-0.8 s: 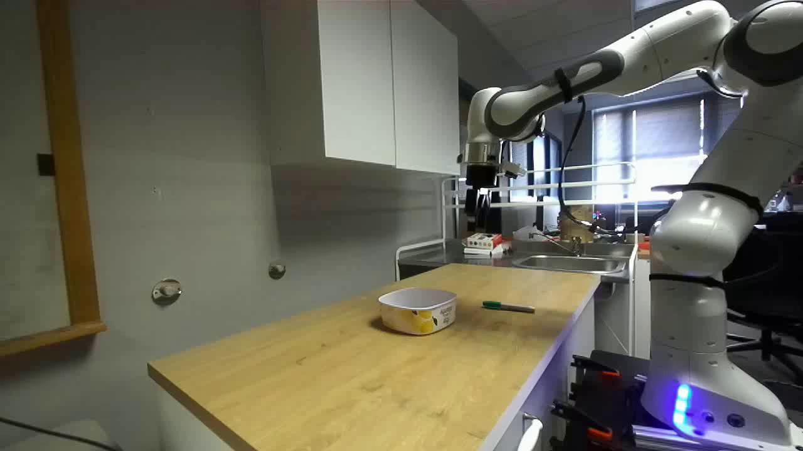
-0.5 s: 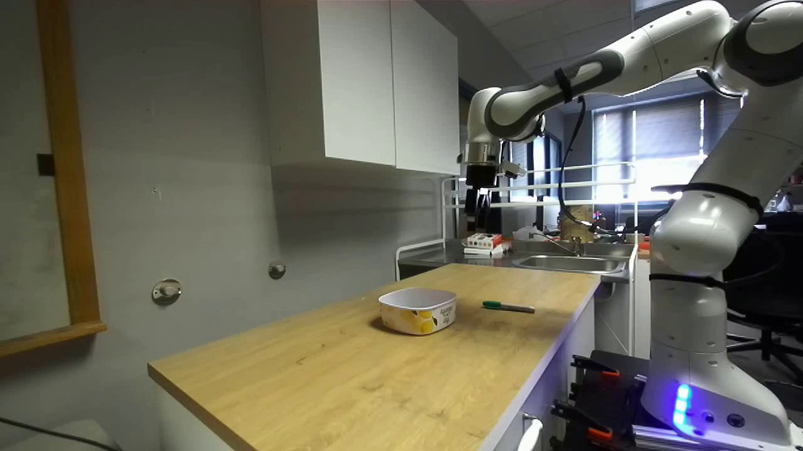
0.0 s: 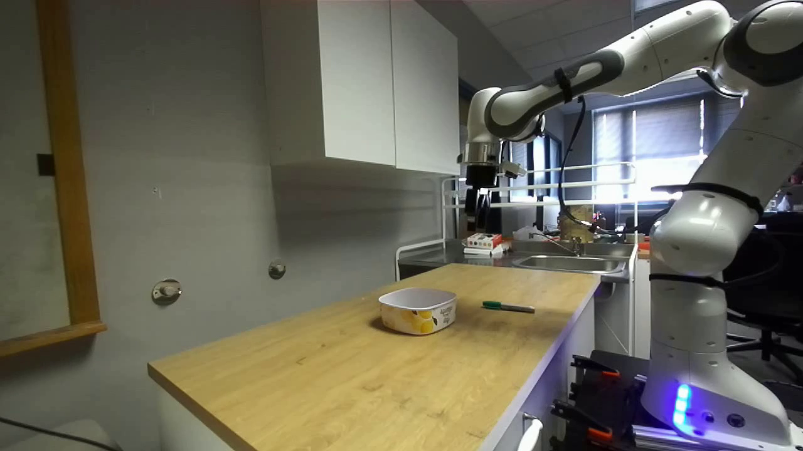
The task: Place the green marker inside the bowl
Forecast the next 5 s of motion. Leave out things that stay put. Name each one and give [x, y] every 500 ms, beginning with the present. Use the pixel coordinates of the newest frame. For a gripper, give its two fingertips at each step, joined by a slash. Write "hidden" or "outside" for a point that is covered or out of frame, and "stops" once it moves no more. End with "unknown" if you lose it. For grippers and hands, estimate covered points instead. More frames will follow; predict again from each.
green marker: [508, 307] [508, 307] [508, 307] [508, 307] [508, 307] [508, 307] [508, 307] [508, 306] [508, 306] [508, 305] [497, 292]
gripper: [480, 227]/[471, 231] [480, 227]/[471, 231] [488, 239]/[478, 244] [506, 264]/[495, 270] [522, 284]/[511, 292] [519, 291]/[510, 300] [508, 296]/[502, 306] [504, 297]/[498, 306] [497, 299]/[494, 302] [494, 299]/[492, 301] [491, 291]/[489, 293]

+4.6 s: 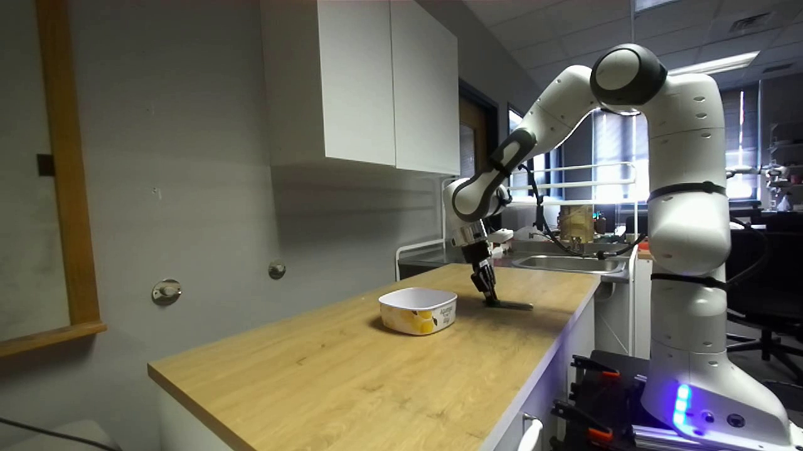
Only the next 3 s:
green marker: [508, 304] [494, 289] [481, 275] [467, 262] [449, 276] [439, 280] [434, 286]
gripper: [494, 299]/[492, 301] [490, 285]/[488, 287] [477, 254]/[475, 256] [450, 255]/[449, 257] [432, 270]/[431, 273] [423, 274]/[421, 277] [420, 284]/[419, 288]

